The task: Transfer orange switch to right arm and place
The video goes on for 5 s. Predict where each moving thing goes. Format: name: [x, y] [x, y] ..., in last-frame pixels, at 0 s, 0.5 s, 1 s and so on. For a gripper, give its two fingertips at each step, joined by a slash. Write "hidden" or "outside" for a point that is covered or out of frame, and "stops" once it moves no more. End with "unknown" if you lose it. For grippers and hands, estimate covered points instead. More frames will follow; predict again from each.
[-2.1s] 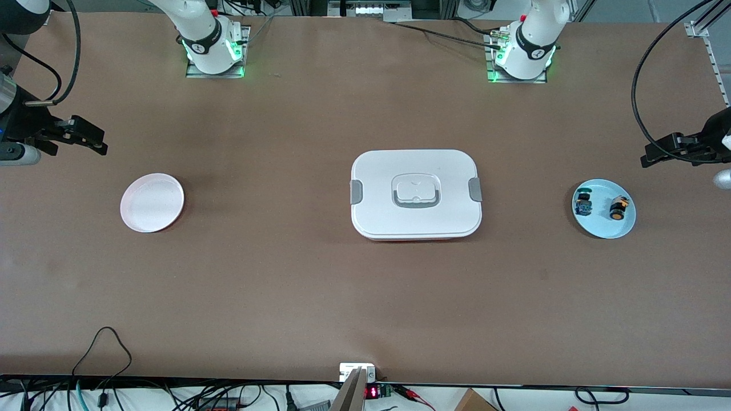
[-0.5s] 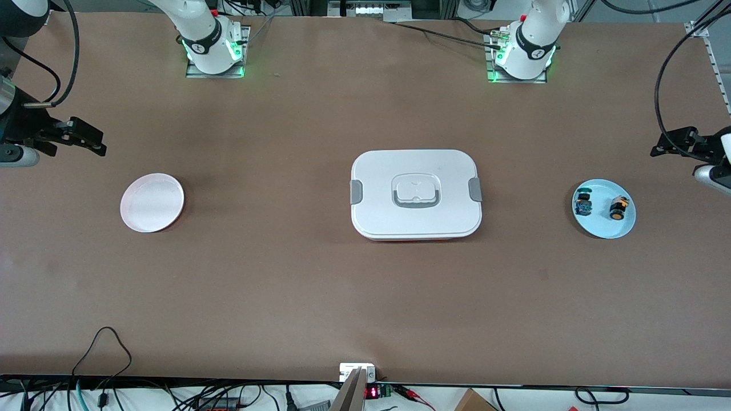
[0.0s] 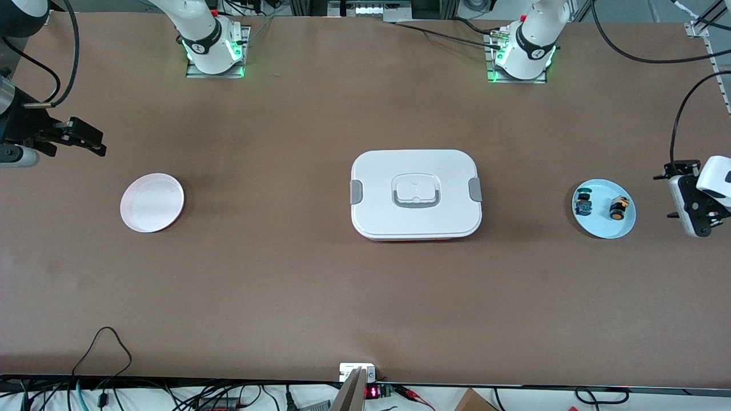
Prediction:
robot's left gripper: [657, 179]/[670, 213] [657, 196]/[657, 229] [648, 195]/[647, 224] [637, 197]/[635, 225] [630, 199]/[628, 224] [626, 200]/[624, 225] [628, 198]/[625, 223] [630, 194]/[628, 219] [623, 197]/[620, 221] stops
robot's right gripper: [57, 154]/[102, 154] [52, 154]/[98, 155] [56, 146]/[102, 148] [23, 124]/[74, 126] [37, 131]/[86, 132] [14, 129]/[63, 133] [65, 156]/[112, 155] [77, 165]/[124, 163] [75, 170]/[122, 169] stops

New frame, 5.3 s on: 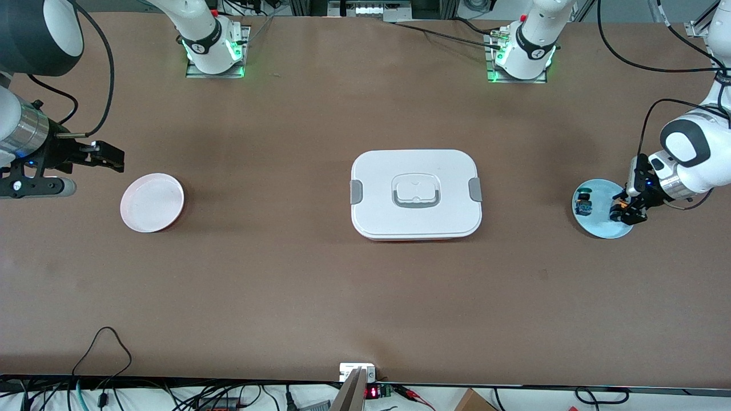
orange and black switch: [619, 208] [629, 216] [621, 218] [567, 207] [492, 192] [406, 174] [331, 153] [295, 140] stops
robot's left gripper: [615, 201]/[613, 219] [621, 206]/[619, 224] [630, 211]/[628, 233] [560, 192]/[557, 217] [489, 174]/[483, 205] [414, 166]/[410, 201] [316, 134]/[317, 171] [289, 123]/[294, 161] stops
robot's right gripper: [73, 170]/[120, 170] [73, 170]/[120, 169] [91, 163]/[134, 161] [140, 149]/[171, 140] [167, 126]/[181, 110] [197, 136]/[198, 123] [214, 149]/[200, 145] [244, 150]/[230, 151] [284, 145]/[273, 150] [298, 136]/[290, 145] [302, 134]/[295, 141]

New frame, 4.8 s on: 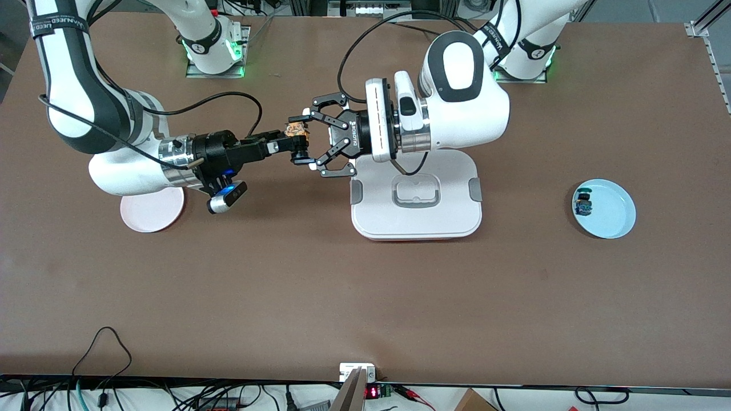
orange and black switch: [298, 143] [298, 143] [298, 144] [298, 146] [285, 150] [248, 154] [199, 162] [153, 181] [133, 199] [145, 203] [149, 202]
robot's left gripper: [290, 125]/[295, 162] [290, 125]/[295, 162] [290, 125]/[295, 163] [308, 135]/[317, 185] [432, 205]/[443, 258] [553, 253]/[567, 298] [651, 264]/[676, 305] outside outside [650, 134]/[704, 131] [615, 160]/[661, 155]
robot's right gripper: [302, 135]/[294, 143] [304, 131]/[298, 134] [304, 131]/[300, 132] [304, 135]/[301, 135] [300, 137]/[297, 137] [244, 145]/[244, 142] [196, 154]/[202, 147] [139, 179]/[146, 170] [119, 204]/[125, 193] [136, 206]/[139, 196] [137, 209]/[140, 199]

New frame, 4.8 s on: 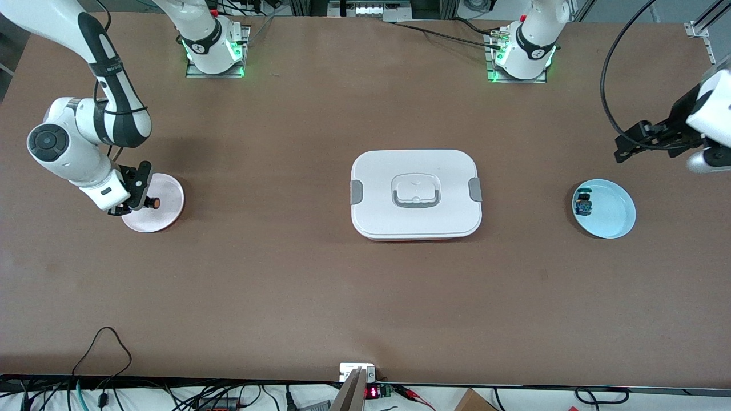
robot's left gripper: [619, 158]/[668, 153] [641, 160]/[681, 151] [619, 157]/[661, 152] [607, 152]/[651, 150] [627, 151]/[674, 152] [628, 155]/[676, 156] [629, 159]/[677, 159] [632, 159]/[681, 160] [632, 159]/[681, 159] [626, 158]/[675, 159] [626, 158]/[675, 159]
robot's right gripper: [136, 208]/[139, 198] [142, 209]/[144, 200] [144, 210]/[146, 197] [123, 225]/[130, 196] [117, 219]/[134, 187] [119, 199]/[149, 181] [115, 144]/[154, 140] [63, 145]/[109, 145] [61, 156]/[106, 157] [55, 138]/[100, 139] [49, 140]/[95, 142]

